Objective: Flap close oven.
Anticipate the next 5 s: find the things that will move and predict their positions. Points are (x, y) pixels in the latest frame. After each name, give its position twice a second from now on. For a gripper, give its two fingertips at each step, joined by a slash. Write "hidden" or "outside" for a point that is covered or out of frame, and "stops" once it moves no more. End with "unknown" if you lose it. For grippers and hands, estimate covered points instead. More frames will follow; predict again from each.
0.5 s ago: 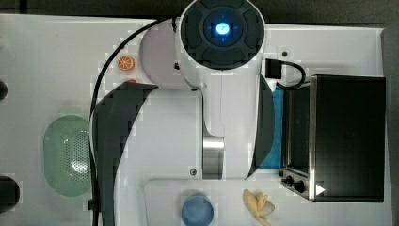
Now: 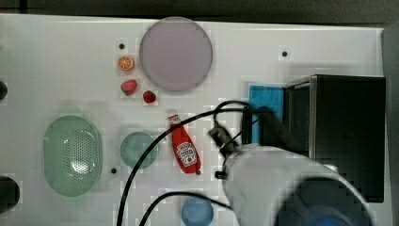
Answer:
blue oven door with black handle: (265, 127) (265, 127) (265, 127) (265, 127) (265, 127) (265, 127) (265, 127) (271, 127) (281, 128) (288, 128) (295, 128)
gripper: (251, 175)/(223, 137) (252, 103)/(223, 78) (232, 110)/(209, 105) (246, 99)/(227, 101) (265, 87)/(249, 92) (258, 98)/(247, 102) (257, 98)/(252, 99) (263, 98)/(256, 98) (297, 92)/(287, 90) (307, 92)/(295, 90) (304, 104)/(275, 96)

